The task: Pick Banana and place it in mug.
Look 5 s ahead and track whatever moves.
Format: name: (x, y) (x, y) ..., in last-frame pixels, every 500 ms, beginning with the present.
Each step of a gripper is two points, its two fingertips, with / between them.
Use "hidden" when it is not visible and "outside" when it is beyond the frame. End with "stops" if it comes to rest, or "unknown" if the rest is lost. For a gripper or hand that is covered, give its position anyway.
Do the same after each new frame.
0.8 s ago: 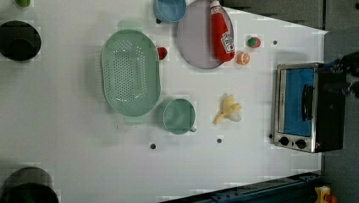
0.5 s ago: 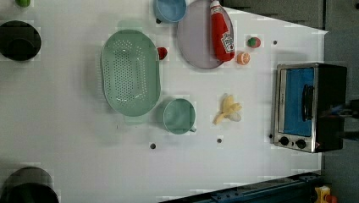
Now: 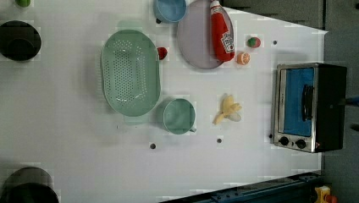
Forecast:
peeled toy banana: (229, 110) (229, 110) (229, 110) (229, 114) (228, 114) (238, 118) (270, 117) (289, 120) (244, 137) (203, 131) (180, 127)
black robot gripper: (334, 103)/(351, 128) (264, 112)/(281, 126) (241, 109)/(257, 115) (229, 110)/(238, 112) (225, 110)/(230, 111) (235, 114)/(240, 115) (268, 113)/(273, 114) (288, 116)/(293, 117) (242, 131)/(247, 133) (201, 124)/(206, 126) (178, 120)/(183, 122)

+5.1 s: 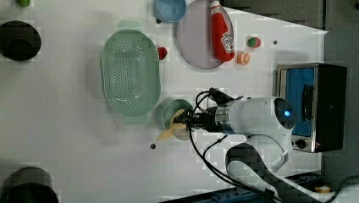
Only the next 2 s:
black robot gripper: (173, 119)/(179, 121) (180, 113)/(201, 123) (234, 102)/(253, 119) (310, 113)/(323, 137) outside

